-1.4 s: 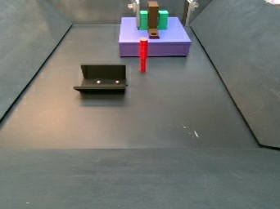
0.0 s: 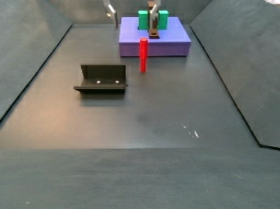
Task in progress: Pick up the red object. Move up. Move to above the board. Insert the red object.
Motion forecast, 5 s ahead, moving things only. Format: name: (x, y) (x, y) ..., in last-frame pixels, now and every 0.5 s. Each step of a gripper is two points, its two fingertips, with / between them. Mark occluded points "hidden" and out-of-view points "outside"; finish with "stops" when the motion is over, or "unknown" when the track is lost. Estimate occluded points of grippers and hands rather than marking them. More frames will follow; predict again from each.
red peg: (143, 55) (143, 55) (143, 55) (143, 55) (142, 54) (142, 53) (142, 52) (142, 46) (144, 15) hidden hidden
gripper: (117, 28)/(149, 29) (124, 40)/(154, 40) (126, 46)/(155, 46) (126, 47)/(155, 47) (135, 48)/(148, 47) (133, 48)/(146, 48) (134, 45)/(147, 45) (134, 42)/(148, 42) (133, 1)/(149, 1) outside outside

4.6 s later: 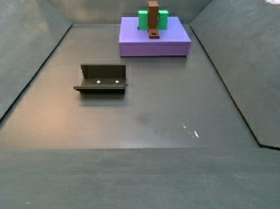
red peg: hidden hidden hidden hidden (155, 0) (156, 9) (156, 17) stops
gripper: outside outside outside outside outside outside (148, 9)/(160, 9) stops

